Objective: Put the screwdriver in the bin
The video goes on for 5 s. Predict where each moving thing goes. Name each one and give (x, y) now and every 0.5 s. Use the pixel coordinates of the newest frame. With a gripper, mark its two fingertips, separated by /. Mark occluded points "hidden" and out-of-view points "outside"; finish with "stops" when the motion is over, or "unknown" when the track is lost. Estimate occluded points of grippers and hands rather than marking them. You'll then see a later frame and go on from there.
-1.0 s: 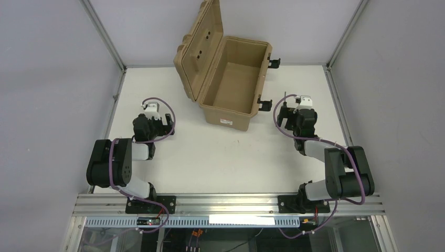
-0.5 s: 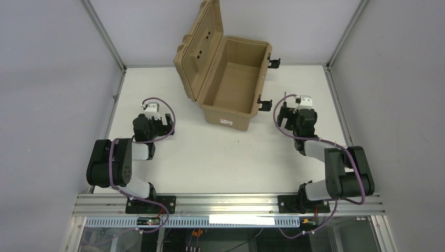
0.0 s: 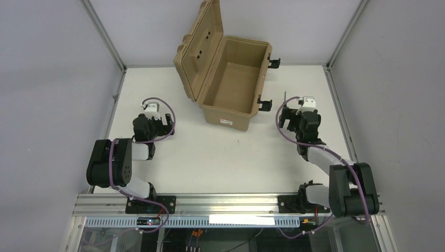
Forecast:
black and yellow screwdriver: (284, 104) (284, 104) (284, 104) (284, 104) (284, 104) (284, 104) (286, 104) (291, 94) (297, 78) (308, 57) (282, 53)
right gripper: (280, 127)/(296, 131) (291, 96)/(308, 101) (302, 76)/(322, 80) (298, 65)/(320, 69) (284, 80)/(305, 83) (280, 102)/(299, 106) (283, 109)/(292, 110) (288, 101)/(294, 102) (295, 85)/(301, 87) (305, 65)/(312, 67) (278, 62)/(285, 63)

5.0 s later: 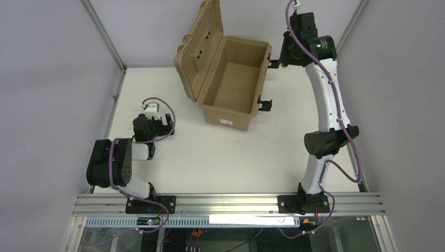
black and yellow screwdriver: (284, 52) (251, 59) (235, 60) (235, 76) (235, 92) stops
right gripper: (281, 61)/(288, 63) (248, 68)/(254, 69) (231, 69)/(237, 70) (231, 84)/(238, 85) (232, 99)/(238, 100) (227, 98)/(242, 101) (224, 95)/(242, 98) (224, 79)/(243, 82) (229, 69)/(249, 70) (257, 66)/(277, 66) (286, 63)/(307, 64)

